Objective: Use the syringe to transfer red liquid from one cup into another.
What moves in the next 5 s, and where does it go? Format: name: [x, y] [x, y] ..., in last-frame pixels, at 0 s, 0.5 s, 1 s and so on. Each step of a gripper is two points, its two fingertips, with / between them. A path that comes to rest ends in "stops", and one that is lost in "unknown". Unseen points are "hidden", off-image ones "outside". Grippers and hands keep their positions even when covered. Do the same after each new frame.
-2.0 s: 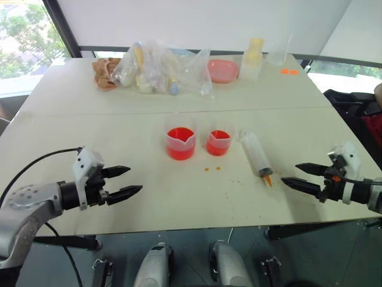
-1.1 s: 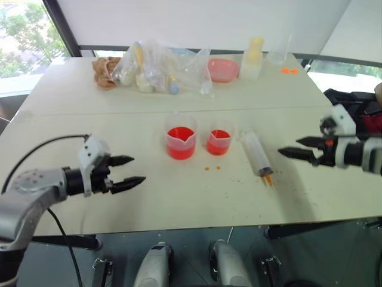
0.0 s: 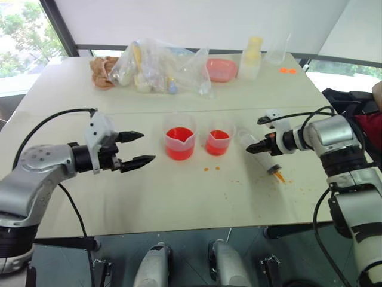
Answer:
clear plastic syringe with orange tip: [260, 153] [238, 102] [188, 57] [167, 96] [166, 97] [162, 106] [164, 106] [170, 104] [170, 104] [168, 99] [165, 83]
left gripper: [156, 157]/[144, 135] [148, 143]/[136, 124] [144, 121]/[130, 104] [147, 109]/[132, 92] [155, 87]/[138, 69] [146, 87]/[130, 66] [156, 78]/[142, 58] [162, 74]/[158, 61] [162, 71]/[164, 63] [158, 63]/[160, 56] [146, 99]/[133, 78]
right gripper: [246, 150]/[251, 146] [225, 89]/[239, 87] [175, 38]/[201, 35] [155, 91]/[175, 83] [153, 91]/[171, 83] [149, 102]/[166, 93] [151, 102]/[167, 93] [157, 101]/[173, 94] [158, 100]/[174, 94] [158, 102]/[174, 96] [154, 84]/[174, 77]

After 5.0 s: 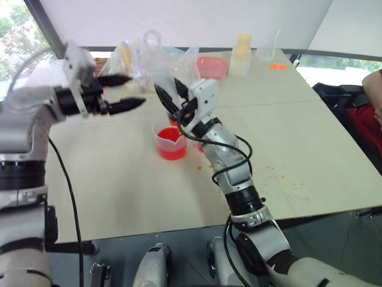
clear plastic syringe with orange tip: [165, 83] [179, 75] [220, 73] [217, 82] [217, 90] [215, 91] [215, 91] [214, 93] [212, 93] [217, 96] [239, 59]
left gripper: [146, 99]/[133, 78] [147, 111]/[135, 94] [163, 88]/[149, 71] [206, 54]/[190, 32] [221, 44]/[210, 25] [210, 53]/[204, 40] [212, 51]/[207, 37] [213, 54]/[211, 43] [212, 58]/[211, 51] [223, 69]/[218, 57] [184, 72]/[173, 50]
right gripper: [154, 84]/[174, 77] [169, 76]/[190, 71] [209, 72]/[230, 70] [206, 80]/[226, 77] [206, 87]/[225, 84] [204, 89]/[222, 85] [204, 89]/[222, 85] [203, 90]/[221, 86] [201, 90]/[219, 85] [205, 88]/[225, 85] [227, 45]/[252, 44]

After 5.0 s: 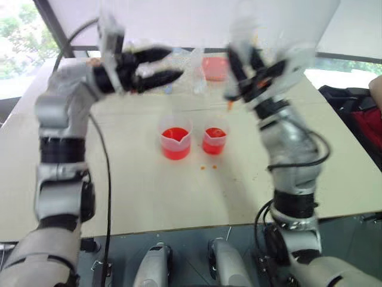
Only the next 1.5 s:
clear plastic syringe with orange tip: [239, 59] [269, 131] [263, 142] [261, 148]
left gripper: [184, 72]/[173, 50] [189, 160]/[180, 138] [189, 164]/[178, 144] [190, 164]/[178, 145]
right gripper: [227, 45]/[252, 44] [255, 120]/[262, 117] [249, 134]/[254, 131] [247, 140]/[251, 136]

